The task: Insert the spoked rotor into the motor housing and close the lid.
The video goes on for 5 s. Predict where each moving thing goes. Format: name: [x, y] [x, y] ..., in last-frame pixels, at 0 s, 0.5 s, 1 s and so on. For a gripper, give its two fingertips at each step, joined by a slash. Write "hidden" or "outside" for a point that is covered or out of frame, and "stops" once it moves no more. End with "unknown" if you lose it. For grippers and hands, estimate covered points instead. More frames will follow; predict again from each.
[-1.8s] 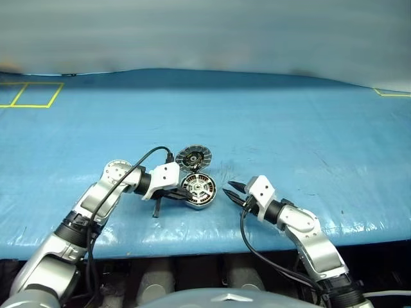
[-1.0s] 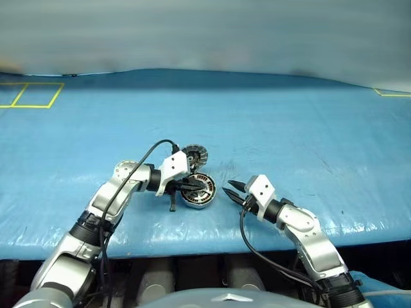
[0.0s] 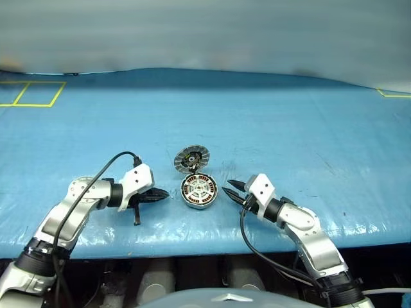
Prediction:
round silver motor lid: [191, 158] [189, 159] [189, 159] [193, 166] [196, 175] [196, 180] [197, 186] stops
left gripper: [169, 193]/[168, 195] [161, 155]/[161, 157] [195, 126]/[195, 128] [206, 145]/[206, 147] [211, 162]/[211, 163] [205, 167]/[206, 169] [200, 173]/[201, 175] [184, 177]/[185, 179] [180, 186]/[181, 188] [179, 191]/[180, 193] [177, 192]/[178, 194]
right gripper: [222, 187]/[227, 180] [227, 187]/[232, 181] [225, 185]/[231, 178] [231, 182]/[237, 176] [235, 180]/[241, 174] [230, 179]/[236, 173] [225, 179]/[231, 172] [213, 184]/[218, 176] [201, 199]/[210, 175] [191, 198]/[202, 173] [188, 194]/[198, 174]

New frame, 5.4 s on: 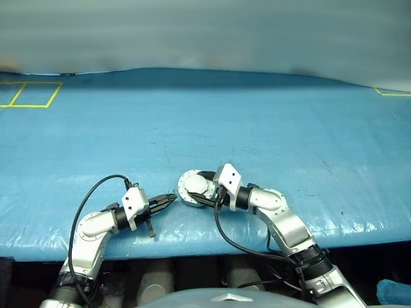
left gripper: [176, 194]/[177, 197] [175, 195]/[176, 198] [175, 197]/[175, 199] [174, 198]/[175, 200] [174, 196]/[174, 198] [172, 187]/[173, 189] [181, 177]/[182, 179] [182, 182]/[183, 184] [185, 183]/[186, 185] [188, 185]/[189, 187] [189, 185]/[191, 187]
right gripper: [188, 193]/[197, 173] [187, 190]/[197, 172] [186, 189]/[196, 171] [186, 187]/[196, 169] [184, 186]/[196, 169] [184, 185]/[195, 167] [184, 185]/[195, 167] [186, 185]/[197, 169] [195, 179]/[208, 168] [204, 173]/[219, 167] [211, 172]/[216, 173]

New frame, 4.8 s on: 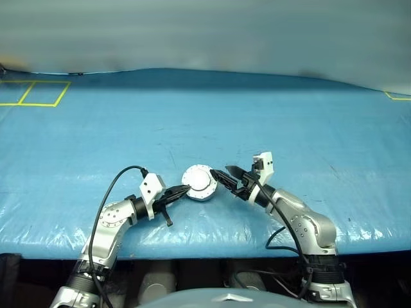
round silver motor housing: [200, 184] [200, 184] [200, 183] [201, 177] [204, 168] [207, 154] [201, 152] [196, 151] [192, 149] [188, 149] [184, 155]
round silver motor lid: [200, 181] [200, 181] [199, 181] [201, 174] [204, 164] [207, 150] [201, 149] [196, 148] [192, 146] [188, 147] [184, 153]
left gripper: [189, 185]/[191, 187] [189, 185]/[191, 187] [189, 186]/[190, 188] [186, 181]/[188, 181] [182, 172]/[183, 170] [181, 166]/[183, 162] [182, 159]/[184, 153] [183, 153]/[185, 144] stops
right gripper: [210, 169]/[225, 167] [209, 175]/[213, 179] [211, 175]/[213, 181] [215, 170]/[216, 176] [219, 162]/[219, 169] [223, 151]/[223, 158] [218, 150]/[218, 158] [213, 150]/[213, 158] [210, 148]/[211, 156] [207, 148]/[208, 157] [203, 151]/[205, 160]

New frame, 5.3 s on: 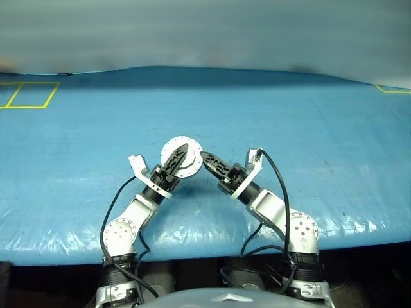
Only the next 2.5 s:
round silver motor housing: [182, 158] [175, 160] [143, 144] [133, 146] stops
round silver motor lid: [182, 157] [175, 158] [143, 141] [133, 143] stops
left gripper: [186, 154]/[187, 144] [179, 157]/[179, 146] [145, 140]/[143, 130] [116, 144]/[109, 132] [130, 119]/[152, 116] [189, 168]/[205, 191]
right gripper: [200, 152]/[204, 162] [216, 130]/[218, 141] [222, 133]/[224, 142] [223, 135]/[225, 144] [234, 135]/[252, 137] [225, 167]/[245, 154]

